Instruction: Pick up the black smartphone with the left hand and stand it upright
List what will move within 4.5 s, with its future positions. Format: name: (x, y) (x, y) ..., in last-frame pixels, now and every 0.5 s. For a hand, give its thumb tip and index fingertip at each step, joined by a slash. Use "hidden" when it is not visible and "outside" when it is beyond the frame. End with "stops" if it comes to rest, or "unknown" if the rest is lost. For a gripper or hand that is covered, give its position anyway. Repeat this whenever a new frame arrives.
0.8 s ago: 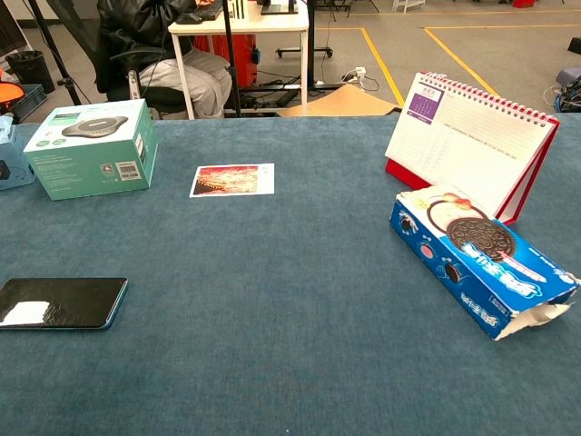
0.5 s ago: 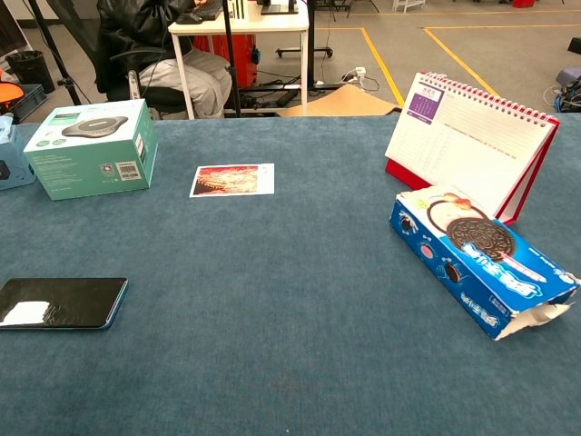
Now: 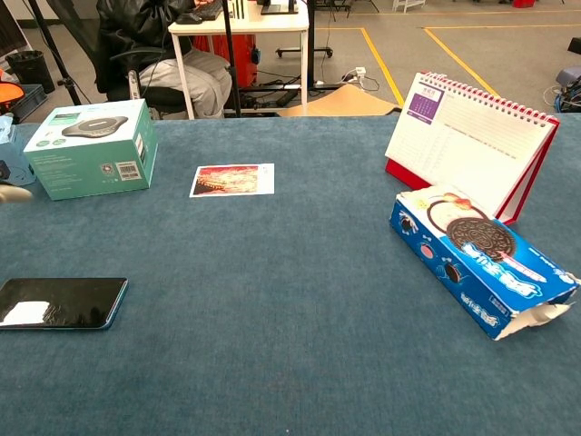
black smartphone with blue back: (57, 303) (57, 303) (57, 303) (58, 303) (58, 304) (101, 273) (143, 248) (170, 244) (169, 258) (161, 273)
left robot hand: (0, 295)/(31, 194) (45, 320)/(96, 220) (76, 337)/(136, 241) (84, 338)/(136, 257) (86, 336)/(129, 276) (124, 287)/(152, 223) (152, 237)/(167, 175) (156, 206)/(169, 156) (143, 215)/(161, 172) (129, 233)/(150, 190)

